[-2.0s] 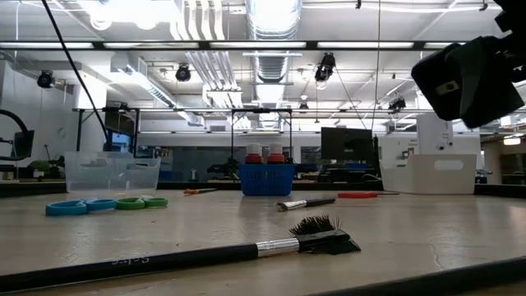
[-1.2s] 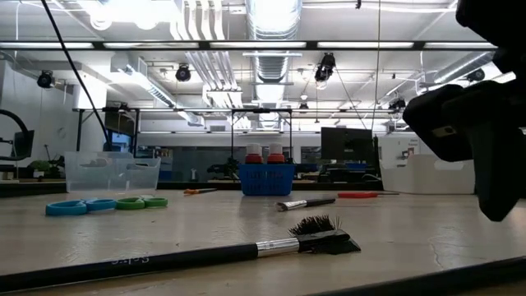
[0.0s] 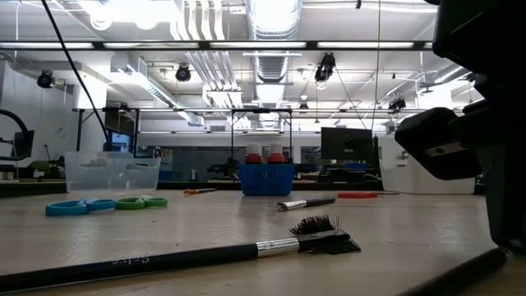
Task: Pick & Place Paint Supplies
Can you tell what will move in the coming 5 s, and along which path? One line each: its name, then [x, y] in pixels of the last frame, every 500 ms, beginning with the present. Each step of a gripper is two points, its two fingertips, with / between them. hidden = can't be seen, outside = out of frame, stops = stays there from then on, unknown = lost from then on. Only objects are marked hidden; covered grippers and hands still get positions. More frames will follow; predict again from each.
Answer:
black paintbrush with long handle: [464, 278] [426, 273] [386, 251] [340, 207] [318, 139] hidden [294, 20] [297, 44] [318, 66] [344, 89] [372, 114]
robot's right gripper: outside outside outside [502, 194]/[500, 194] [457, 165]/[456, 165] [403, 33]/[402, 33] [350, 17]/[349, 17] [339, 65]/[339, 65] [352, 79]/[352, 79] [367, 93]/[367, 93] [393, 120]/[393, 120]

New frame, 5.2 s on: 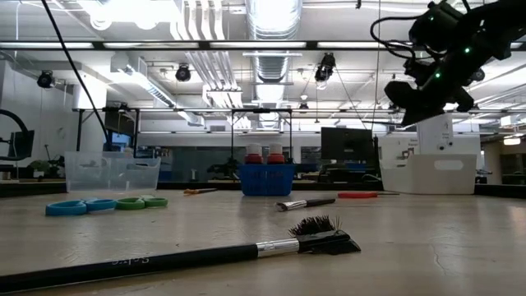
black paintbrush with long handle: [384, 123] [405, 142] [416, 158] [420, 163] [417, 163] [416, 163] [416, 163] [417, 169] hidden hidden hidden
robot's right gripper: [403, 126]/[403, 126] [431, 139]/[432, 139] [438, 158]/[438, 158] [440, 162]/[440, 162] [436, 159]/[436, 159] [436, 159]/[436, 159] [436, 159]/[436, 159] [437, 158]/[438, 158] [436, 163]/[443, 159] [433, 159]/[445, 154] [425, 150]/[437, 146]

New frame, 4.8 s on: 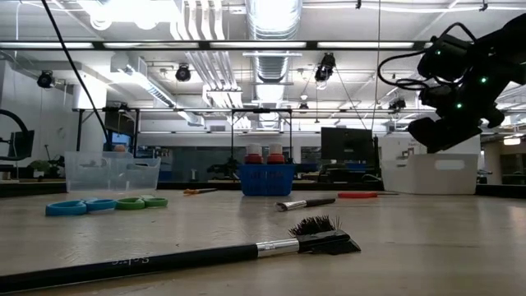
robot's right gripper: [429, 154]/[441, 149] [412, 144]/[422, 142] [382, 94]/[378, 103] [394, 49]/[375, 63] [360, 43]/[340, 59] [312, 87]/[292, 100] [286, 129]/[270, 140] [285, 180]/[272, 182] [290, 193]/[277, 194] [284, 192]/[271, 192] [289, 200]/[276, 199]

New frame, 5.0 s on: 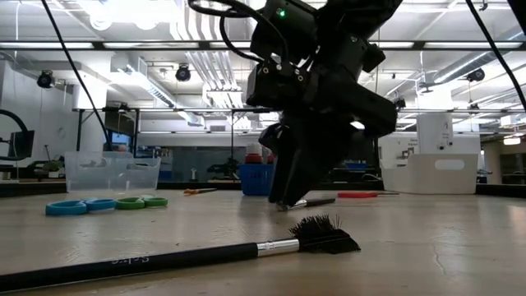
black flat paintbrush with silver ferrule: [306, 204] [306, 204] [306, 204] [306, 204] [306, 204] [321, 204] [331, 204] [331, 205] [325, 172] [336, 123] [360, 72]
robot's right gripper: [289, 200]/[276, 199] [289, 205]/[276, 204] [289, 206]/[276, 205] [286, 206]/[274, 204] [288, 209]/[276, 206] [284, 208]/[278, 206] [280, 207]/[279, 207] [280, 207]/[279, 207] [275, 173]/[275, 173] [279, 115]/[278, 115] [309, 47]/[309, 47]

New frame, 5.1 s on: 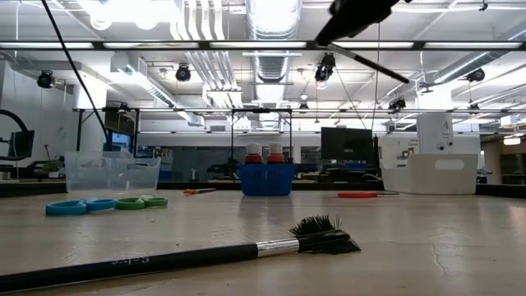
black flat paintbrush with silver ferrule: [365, 62] [403, 67] [413, 83] [415, 101] [416, 107] [414, 102] [414, 100] [416, 113] [418, 130] [421, 145] [422, 152]
robot's right gripper: [319, 42]/[319, 42] [361, 49]/[361, 49] [374, 65]/[374, 65] [381, 86]/[381, 86] [383, 90]/[383, 90] [384, 89]/[384, 89] [386, 86]/[386, 86] [391, 102]/[391, 102] [394, 122]/[394, 122] [397, 140]/[397, 140] [398, 151]/[398, 151]

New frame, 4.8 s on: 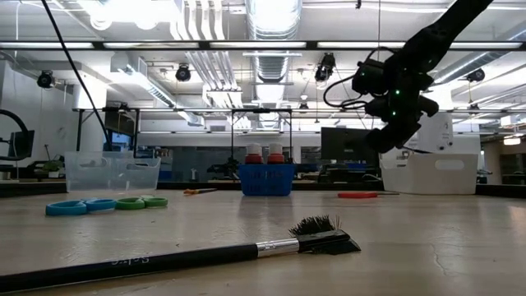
robot's right gripper: [398, 148]/[398, 148] [398, 157]/[398, 157] [399, 165]/[399, 165] [397, 166]/[398, 166] [392, 168]/[398, 163] [391, 168]/[399, 161] [384, 157]/[392, 151] [357, 130]/[364, 129] [349, 117]/[347, 123] [377, 59]/[357, 73] [368, 86]/[340, 102]

